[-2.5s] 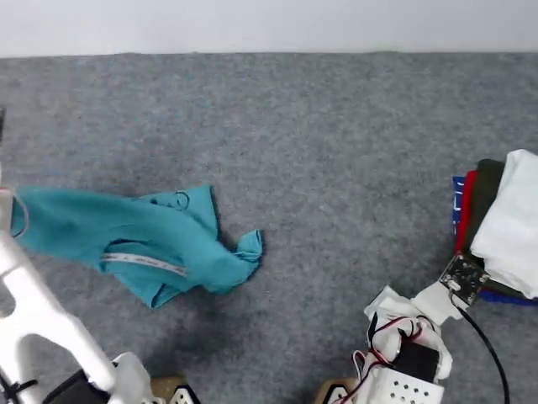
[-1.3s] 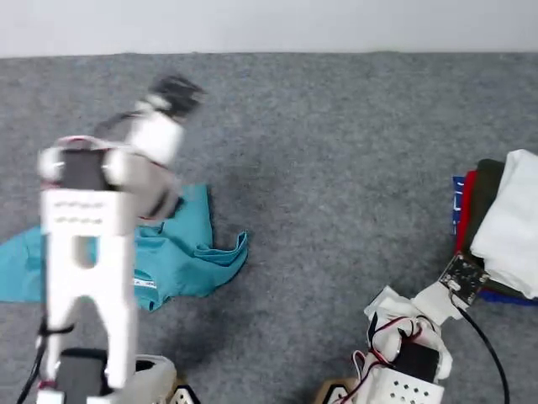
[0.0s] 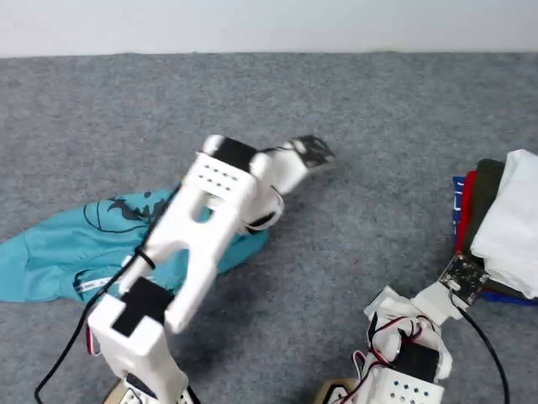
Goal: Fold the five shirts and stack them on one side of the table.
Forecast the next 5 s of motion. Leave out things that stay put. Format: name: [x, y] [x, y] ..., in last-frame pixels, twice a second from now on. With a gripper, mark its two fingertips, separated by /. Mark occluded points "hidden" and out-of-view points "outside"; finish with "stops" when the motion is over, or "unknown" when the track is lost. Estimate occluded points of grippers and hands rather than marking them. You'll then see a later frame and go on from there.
teal printed T-shirt: [133, 251] [138, 256] [139, 257] [137, 257] [136, 257] [129, 255] [121, 254] [110, 251] [97, 243] [97, 224] [140, 210]
left gripper: [240, 229]/[250, 243] [273, 263]/[277, 275] [273, 283]/[276, 295] [268, 291]/[273, 307] [267, 295]/[270, 304] [235, 271]/[238, 277] [194, 240]/[199, 245] [141, 218]/[147, 222] [70, 198]/[78, 201] [28, 127]/[37, 131] [90, 56]/[103, 69]
right gripper: [388, 313]/[394, 319] [388, 313]/[394, 319] [388, 313]/[394, 319] [388, 313]/[394, 319] [388, 313]/[394, 319] [388, 313]/[394, 319] [388, 313]/[394, 319] [377, 313]/[384, 318] [359, 311]/[367, 314] [371, 306]/[379, 309] [371, 301]/[380, 303]

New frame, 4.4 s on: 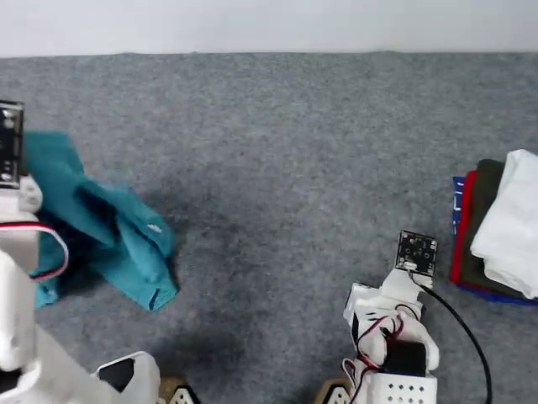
teal printed T-shirt: [87, 229] [137, 206] [151, 223] [141, 246] [141, 246] [141, 246] [141, 246] [145, 247] stops
left gripper: [13, 147]/[22, 149] [85, 45]/[98, 60] [111, 101]/[120, 108] [51, 200]/[58, 202] [53, 208]/[60, 210] [53, 208]/[60, 210] [52, 207]/[59, 209] [62, 205]/[68, 207] [67, 204]/[74, 205] stops
right gripper: [371, 306]/[379, 309] [371, 306]/[379, 309] [374, 278]/[384, 278] [370, 264]/[381, 262] [338, 271]/[353, 257] [256, 240]/[272, 225] [202, 234]/[214, 224] [231, 213]/[243, 203] [243, 205]/[254, 194] [230, 213]/[239, 205] [217, 221]/[224, 215]

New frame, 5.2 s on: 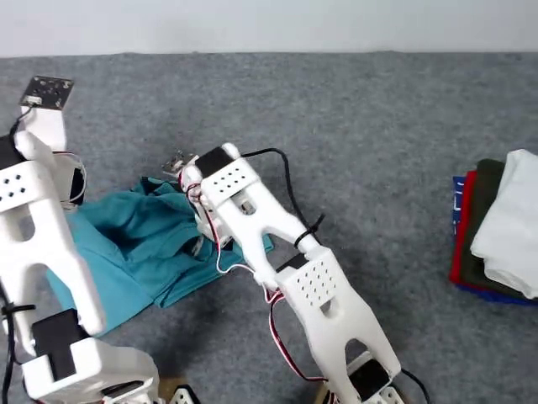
teal printed T-shirt: [147, 247] [158, 236] [206, 183] [209, 148] [200, 138] [197, 160] [208, 210] [250, 215] [256, 206] [260, 205] [259, 231]
left gripper: [69, 203]/[76, 205] [78, 182]/[86, 184] [50, 120]/[61, 123] [15, 49]/[28, 44] [0, 26]/[4, 35] [0, 46]/[3, 55] outside [131, 54]/[141, 70] [160, 36]/[170, 48] [172, 48]/[182, 59] [175, 123]/[183, 131]
right gripper: [212, 225]/[218, 219] [243, 165]/[250, 159] [343, 111]/[351, 104] [432, 75]/[442, 66] [468, 87]/[478, 78] [471, 114]/[482, 102] [470, 173]/[483, 144] [414, 139]/[422, 130] [408, 102]/[417, 92] [394, 119]/[403, 111] [388, 162]/[395, 155]

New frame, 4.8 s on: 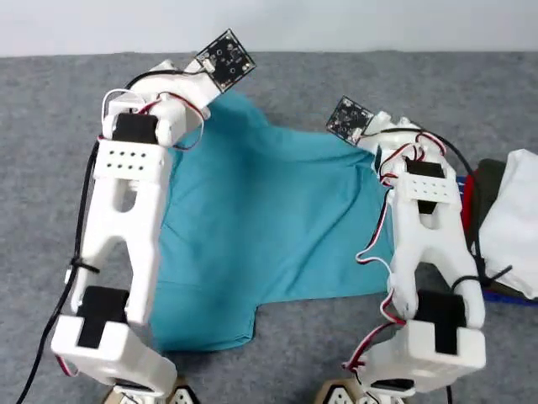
teal printed T-shirt: [259, 221] [259, 247] [257, 247] [256, 248] [255, 248] [253, 238] [250, 211] [247, 184] [245, 164] [244, 152] [260, 174]
left gripper: [179, 95]/[187, 104] [170, 166]/[177, 172] [168, 172]/[176, 177] [167, 177]/[174, 183] [167, 177]/[174, 183] [167, 177]/[175, 183] outside outside outside [12, 7]/[30, 2] [82, 20]/[97, 21]
right gripper: [389, 146]/[397, 138] [387, 187]/[393, 179] [385, 209]/[390, 202] [383, 232]/[387, 224] [369, 249]/[372, 241] [371, 239]/[375, 231] [402, 190]/[408, 181] [433, 141]/[441, 132] [467, 116]/[477, 107] [503, 127]/[514, 121] [487, 137]/[498, 131]

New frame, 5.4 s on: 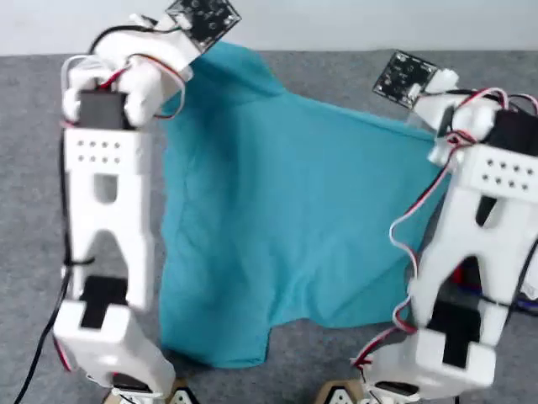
teal printed T-shirt: [282, 209] [288, 178] [286, 178] [288, 217] [290, 232] [290, 237] stops
left gripper: [175, 38]/[185, 46] [187, 8]/[196, 18] [187, 25]/[196, 35] [183, 131]/[189, 139] [184, 190]/[188, 198] [181, 244]/[183, 252] [170, 236]/[180, 250] [157, 229]/[175, 243] [157, 228]/[175, 243] [156, 226]/[176, 242] [126, 226]/[146, 240]
right gripper: [448, 145]/[456, 136] [439, 85]/[447, 77] [434, 81]/[443, 72] [419, 162]/[425, 153] [409, 210]/[414, 201] [414, 235]/[417, 226] [403, 232]/[408, 219] [388, 227]/[394, 212] [395, 227]/[403, 214] [402, 227]/[411, 216] [376, 225]/[384, 216]

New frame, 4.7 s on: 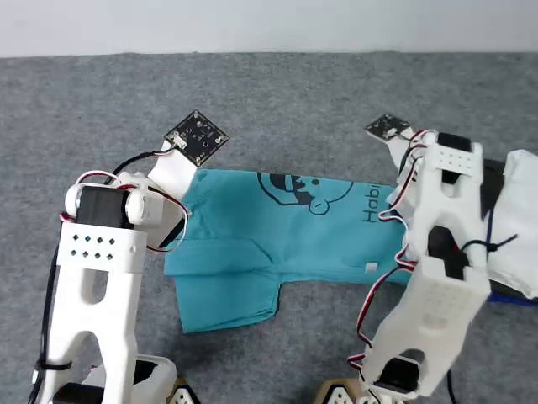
left gripper: [156, 226]/[176, 242] [107, 227]/[127, 239] [57, 228]/[78, 236] [31, 238]/[51, 242] [42, 260]/[57, 262] [52, 282]/[62, 283] stops
right gripper: [405, 226]/[414, 217] [356, 225]/[364, 216] [307, 223]/[314, 214] [271, 228]/[278, 219] [256, 243]/[263, 236] [240, 258]/[247, 252] [258, 244]/[265, 238] [258, 238]/[265, 232] [220, 237]/[228, 229] [207, 240]/[214, 229] [194, 243]/[200, 230]

